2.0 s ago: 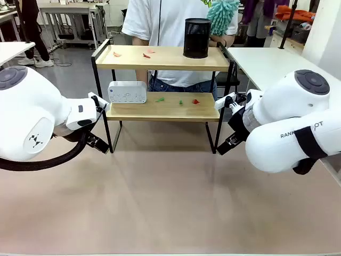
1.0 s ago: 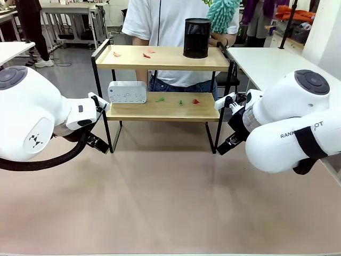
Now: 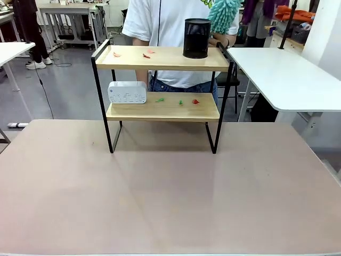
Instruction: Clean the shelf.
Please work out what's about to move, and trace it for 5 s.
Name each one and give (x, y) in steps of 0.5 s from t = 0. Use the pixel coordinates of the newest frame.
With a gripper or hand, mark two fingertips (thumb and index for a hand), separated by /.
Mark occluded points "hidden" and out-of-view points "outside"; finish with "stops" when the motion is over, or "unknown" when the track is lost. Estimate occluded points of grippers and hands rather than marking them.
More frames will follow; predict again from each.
turquoise microfiber duster: (225, 11) (247, 30) (262, 51) (256, 75) stops
hand on the right: (216, 31)/(213, 35) (228, 46)/(223, 54) (237, 61)/(229, 71) (235, 72)/(222, 79) stops
robot's right gripper: outside outside outside outside outside (340, 101)/outside (298, 91)/(299, 57) (276, 92)/(273, 59) (279, 91)/(277, 59) (278, 86)/(276, 63) (275, 78)/(275, 72)

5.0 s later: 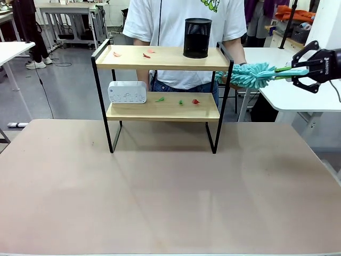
turquoise microfiber duster: (256, 75) (256, 76) (280, 86) (317, 117) (314, 134) (316, 131) (316, 129) (316, 129) (310, 136) (288, 168) (258, 126)
white power strip: (127, 92) (127, 92) (127, 92) (127, 92) (127, 92) (127, 92) (127, 92) (154, 74) (172, 40) (173, 15) (173, 17)
hand on the left: outside outside outside outside outside (143, 73)/(140, 76) (136, 81)/(131, 86) (156, 64)/(158, 69) (168, 33)/(174, 35) (164, 12)/(171, 11) (165, 13)/(172, 13)
hand on the right: (234, 73)/(222, 80) (233, 80)/(219, 84) (229, 98)/(232, 106) outside outside outside outside (221, 113)/(224, 121) (218, 110)/(220, 118) outside outside
robot's right gripper: (275, 78)/(275, 72) (275, 78)/(275, 73) (312, 96)/(311, 92) outside outside outside outside outside outside outside (311, 153)/(309, 152)

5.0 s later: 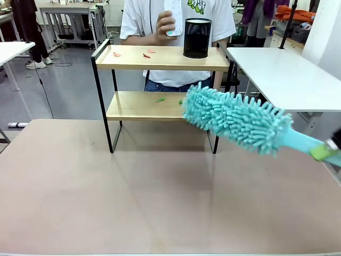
turquoise microfiber duster: (258, 126) (253, 119) (242, 113) (231, 107) (220, 102) (214, 106) (207, 107) (186, 108) (161, 123) (156, 157) (176, 154)
white power strip: (173, 17) (174, 14) (177, 14) (180, 14) (183, 14) (186, 14) (192, 13) (198, 14) stops
long green paper scrap: (160, 100) (160, 100) (160, 100) (160, 100) (160, 100) (160, 100) (160, 100) (154, 101) (128, 121) (117, 173) (117, 173)
small green paper scrap: (181, 102) (181, 102) (181, 102) (181, 102) (181, 102) (181, 102) (180, 102) (163, 105) (137, 126) (134, 177) (134, 177)
crumpled red paper scrap: hidden hidden hidden hidden (196, 101) (193, 101) (186, 101) (165, 103) (135, 109) hidden hidden
hand on the left: (165, 13)/(172, 13) (166, 10)/(172, 9) (168, 10)/(175, 9) (171, 10)/(178, 10) (174, 11)/(182, 10) (178, 10)/(185, 9) (184, 10)/(191, 9) (189, 10)/(196, 10) stops
robot's right gripper: (311, 153)/(309, 152) (288, 144)/(285, 143) (280, 142)/(277, 140) (259, 131)/(255, 130) (236, 125)/(233, 124) (226, 130)/(223, 129) (222, 130)/(219, 130) (199, 130)/(196, 130) (184, 143)/(181, 143) (202, 170)/(200, 170) (209, 168)/(207, 168)

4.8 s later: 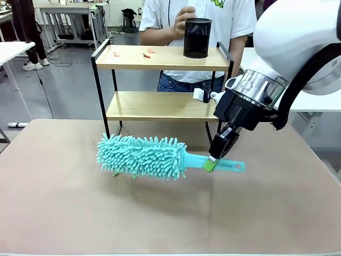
turquoise microfiber duster: (161, 159) (199, 146) (277, 105) (314, 100) (314, 117) (316, 112) (316, 111) (317, 104) (278, 83) (228, 60) (242, 61)
white power strip: (197, 13) (196, 13) (192, 17) (148, 76) (126, 93) stops
black mesh pen holder: (197, 38) (197, 38) (197, 38) (197, 38) (197, 38) (195, 26) (192, 9) (189, 4) (190, 4) (192, 4) (202, 2)
hand on the left: (188, 10)/(195, 9) (187, 10)/(194, 10) (184, 12)/(191, 12) (150, 72)/(145, 78) (134, 89)/(130, 78) (153, 94)/(148, 98) outside outside outside outside outside
hand on the right: outside outside outside (217, 108)/(219, 117) (192, 76)/(190, 81) (183, 30)/(203, 26) (180, 6)/(194, 6) (179, 2)/(191, 4) (180, 2)/(191, 4) (181, 2)/(191, 4) (191, 1)/(201, 2)
robot's right gripper: (208, 170)/(207, 170) (222, 161)/(221, 161) outside outside outside outside outside outside (329, 93)/(331, 88) (255, 91)/(254, 87) (267, 91)/(266, 87)

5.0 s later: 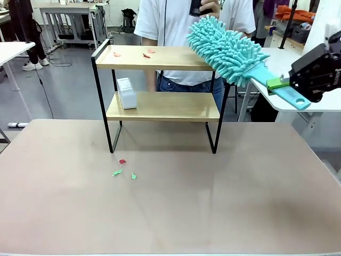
turquoise microfiber duster: (242, 61) (226, 32) (206, 39) (191, 47) (181, 48) (168, 50) (157, 55) (160, 66) (175, 71) (198, 74) (236, 90)
black mesh pen holder: (202, 2) hidden (208, 2) (208, 3) (209, 3) (209, 4) (209, 5) (209, 6) (208, 7) (206, 11) (203, 21)
thin red paper scrap: (147, 55) (147, 55) (147, 55) (147, 55) (147, 55) (140, 58) (131, 61) hidden (105, 187) stops
pink paper scrap: (151, 51) (151, 51) (151, 51) (151, 51) (148, 52) (138, 54) (127, 93) (132, 153) (139, 164) stops
peach paper scrap: (117, 54) (117, 54) (117, 54) (117, 54) (117, 54) (116, 54) (109, 58) (81, 100) (53, 169) (48, 195) (48, 195)
hand on the right: (191, 1)/(201, 2) outside (197, 1)/(207, 2) (197, 1)/(207, 3) (198, 1)/(208, 3) (199, 1)/(209, 4) (199, 2)/(208, 5) (199, 2)/(208, 6) (198, 3)/(207, 7) (196, 6)/(207, 10) (191, 16)/(207, 17)
robot's right gripper: (267, 91)/(266, 87) (249, 58)/(248, 54) (221, 58)/(219, 55) (207, 65)/(204, 63) (201, 63)/(198, 61) (189, 67)/(186, 64) (190, 73)/(187, 71) (208, 77)/(206, 74) (239, 76)/(238, 73) (248, 66)/(248, 62) outside

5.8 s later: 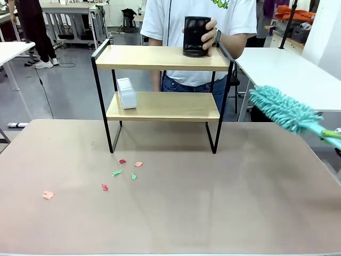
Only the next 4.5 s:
turquoise microfiber duster: (298, 116) (299, 116) (299, 115) (305, 85) (302, 67) (289, 84) (276, 102) (263, 119) (250, 137) (237, 155)
hand on the right: (183, 31)/(206, 27) (198, 65)/(213, 66) (213, 99)/(220, 105) outside outside outside outside outside outside (218, 111)/(219, 118)
robot's left gripper: outside outside outside outside (17, 93)/(41, 118) (50, 112)/(69, 135) (49, 105)/(69, 129) (109, 97)/(118, 121) (109, 99)/(118, 124) (104, 109)/(114, 133)
robot's right gripper: (322, 138)/(323, 134) (323, 138)/(325, 134) (323, 137)/(325, 134) outside outside outside outside outside (318, 156)/(320, 152) (324, 166)/(326, 163)

